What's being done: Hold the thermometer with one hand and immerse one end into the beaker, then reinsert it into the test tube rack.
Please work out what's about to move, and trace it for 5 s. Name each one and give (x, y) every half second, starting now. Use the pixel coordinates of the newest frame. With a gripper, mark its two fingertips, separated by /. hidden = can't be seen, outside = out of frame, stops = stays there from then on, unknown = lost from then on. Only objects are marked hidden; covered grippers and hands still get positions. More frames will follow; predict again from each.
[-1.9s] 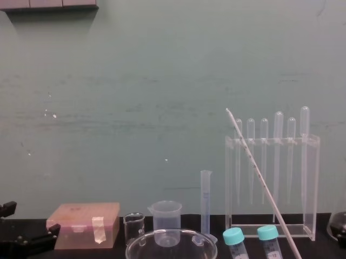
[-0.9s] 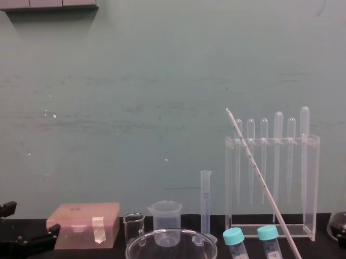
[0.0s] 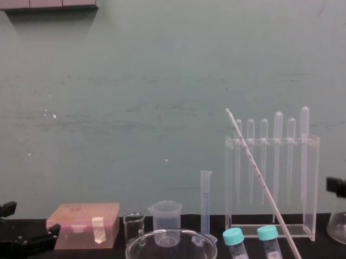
glass thermometer: (277, 212) (277, 212) (277, 212) (277, 212) (277, 212) (277, 210) (277, 202) (282, 173) (289, 131) (263, 97) (185, 77)
right gripper: (328, 184)/(339, 189) (283, 175)/(302, 173) (238, 166)/(265, 158) (220, 163)/(250, 152) (224, 160)/(247, 153) (232, 156)/(241, 153) (237, 147)/(243, 146) (249, 114)/(253, 113) (266, 65)/(270, 65) (244, 27)/(248, 28) (164, 8)/(168, 8)

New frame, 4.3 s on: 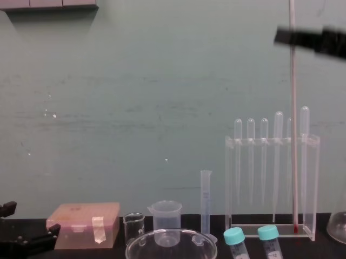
glass thermometer: (294, 105) (216, 85) (154, 80) (155, 137) (156, 194) stops
right gripper: (276, 35)/(279, 36) (196, 16)/(200, 16) (131, 11)/(136, 11) (129, 67)/(134, 67) (127, 124)/(132, 123) (128, 124)/(133, 124) (128, 126)/(133, 125) (127, 128)/(132, 127) stops

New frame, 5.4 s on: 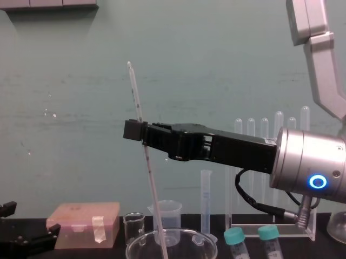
glass thermometer: (155, 197) (156, 198) (156, 198) (156, 196) (155, 197) (155, 196) (169, 109) (219, 70) (287, 102) (312, 133) (298, 156)
right gripper: (125, 129)/(130, 128) (126, 129)/(131, 128) (126, 129)/(131, 128) (126, 128)/(130, 127) (125, 129)/(130, 128) (126, 128)/(131, 127) (144, 51)/(149, 50) (198, 13)/(202, 13) (266, 34)/(270, 35) (291, 63)/(295, 64) (275, 91)/(279, 92)

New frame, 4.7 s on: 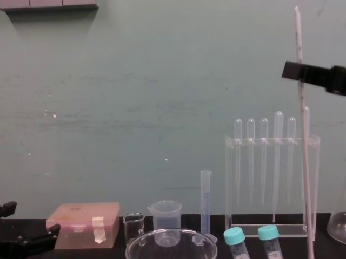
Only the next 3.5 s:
glass thermometer: (304, 138) (294, 168) (294, 184) (293, 199) (285, 205) (276, 212) stops
right gripper: (284, 69)/(288, 70) (270, 106)/(274, 106) (267, 124)/(271, 123) (263, 137)/(269, 136) (258, 137)/(272, 134) (252, 137)/(274, 132) (291, 177)/(301, 170) (330, 217)/(328, 209)

